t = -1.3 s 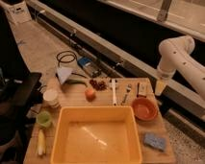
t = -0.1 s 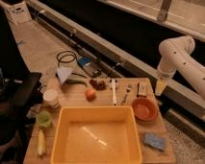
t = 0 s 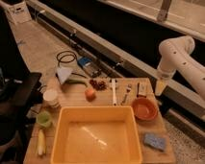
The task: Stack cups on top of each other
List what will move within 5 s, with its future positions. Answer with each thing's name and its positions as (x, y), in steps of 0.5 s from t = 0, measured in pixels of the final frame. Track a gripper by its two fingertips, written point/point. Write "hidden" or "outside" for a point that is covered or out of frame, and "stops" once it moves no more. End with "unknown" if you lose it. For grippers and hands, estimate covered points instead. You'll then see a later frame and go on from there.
robot's right gripper: (156, 96)/(158, 78) (156, 96)/(158, 78) (157, 96)/(159, 78) (150, 90)/(150, 70) (130, 90)/(126, 70) (124, 91)/(119, 71) (125, 91)/(119, 71) (119, 88)/(111, 69) (99, 86)/(88, 68) (87, 87)/(72, 70) (91, 88)/(76, 72)

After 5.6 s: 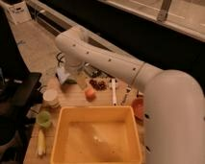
robot's right gripper: (84, 91)/(68, 77) (63, 98)/(45, 85) (56, 104)/(36, 93) (55, 104)/(36, 93) (53, 111)/(34, 100) (51, 117)/(32, 105) (50, 120)/(31, 108) (49, 120)/(31, 107) (47, 118)/(29, 106) (45, 119)/(26, 107) (44, 121)/(25, 109)

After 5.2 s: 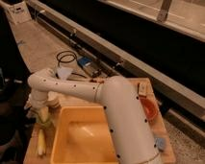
green plastic cup: (44, 119) (44, 119) (44, 120) (44, 119) (48, 113) (55, 98) (57, 84) (53, 85) (50, 87) (50, 90) (51, 93)
robot's right gripper: (44, 123)/(26, 111) (46, 124)/(28, 112) (43, 123)/(34, 117) (39, 120)/(38, 119) (44, 114)/(43, 113) (51, 99)/(50, 98) (54, 85)/(53, 84) (51, 85)/(50, 84) (47, 89)/(44, 86) (51, 96)/(40, 85) (53, 97)/(40, 85)

